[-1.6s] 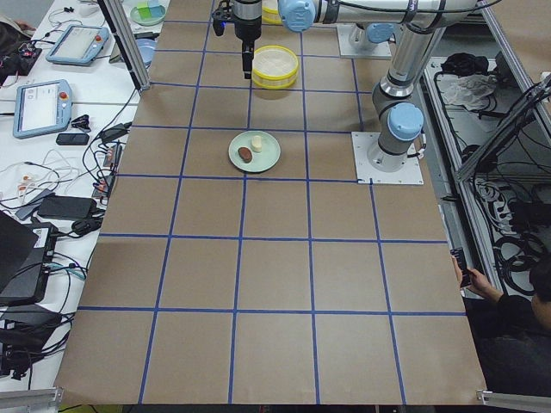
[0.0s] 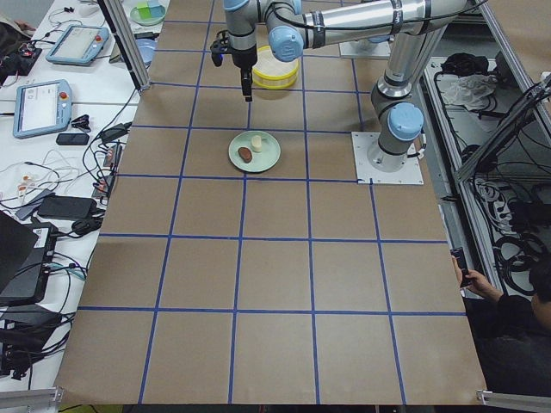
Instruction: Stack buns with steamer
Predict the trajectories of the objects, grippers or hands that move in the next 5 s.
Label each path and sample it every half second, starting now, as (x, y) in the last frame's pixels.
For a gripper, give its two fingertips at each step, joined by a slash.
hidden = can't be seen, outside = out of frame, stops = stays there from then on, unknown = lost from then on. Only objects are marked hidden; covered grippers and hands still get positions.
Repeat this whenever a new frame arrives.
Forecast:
white bun: (257, 143) (257, 143) (257, 143) (257, 143) (257, 143) (257, 143) (257, 143) (257, 143) (255, 127) (252, 101) (255, 80)
robot's left gripper: (250, 102)/(250, 84) (253, 120)/(252, 102) (258, 136)/(257, 118) (258, 147)/(258, 129) (257, 151)/(257, 135) (259, 151)/(258, 135) (260, 150)/(257, 134) (260, 146)/(259, 139) (257, 143)/(256, 141) (252, 113)/(251, 111) (257, 74)/(256, 72)

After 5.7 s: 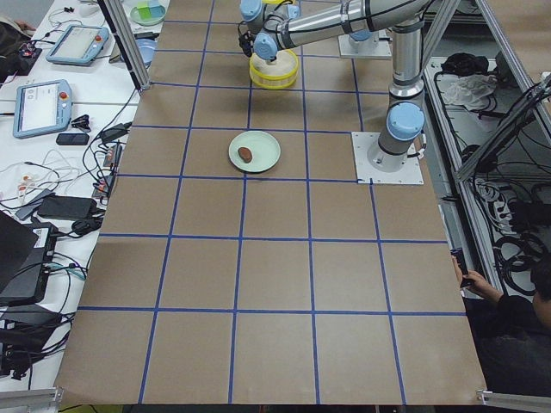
white bun: (271, 61) (274, 66) (277, 71) (277, 72) (277, 72) hidden hidden hidden hidden hidden hidden
brown bun: (245, 154) (245, 154) (245, 154) (245, 154) (245, 154) (245, 154) (245, 154) (245, 154) (244, 149) (242, 142) (246, 113)
yellow steamer tier: (273, 1) hidden hidden hidden (275, 37) (277, 47) (275, 50) stops
robot's left gripper: (275, 60)/(274, 59) (277, 68)/(274, 60) (273, 67)/(267, 51) (249, 83)/(246, 67) (233, 117)/(236, 101) (232, 136)/(243, 121) (237, 153)/(249, 138) (241, 159)/(252, 143) (246, 157)/(251, 150) (243, 145)/(244, 142) (244, 114)/(244, 112)
robot's right gripper: outside outside (277, 2)/(277, 1) (276, 15)/(276, 13) (277, 31)/(277, 30) (279, 37)/(279, 36) (278, 39)/(278, 38) stops

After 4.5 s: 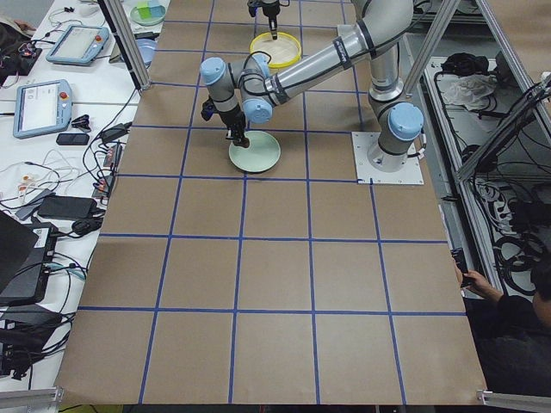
brown bun: (242, 141) (246, 111) (251, 81) (260, 65) (271, 54) (280, 51) (288, 56) stops
robot's left gripper: (243, 143)/(244, 140) (244, 112)/(244, 110) (251, 82)/(251, 81) (263, 61)/(262, 60) (273, 51)/(272, 50) (285, 54)/(283, 48) (288, 54)/(282, 38) (266, 58)/(261, 43) (254, 70)/(253, 56) (255, 78)/(255, 63) (257, 81)/(256, 63)
robot's right gripper: (276, 41)/(276, 40) (276, 41)/(275, 40) (275, 41)/(275, 40) (275, 41)/(275, 39) (261, 10)/outside outside stops

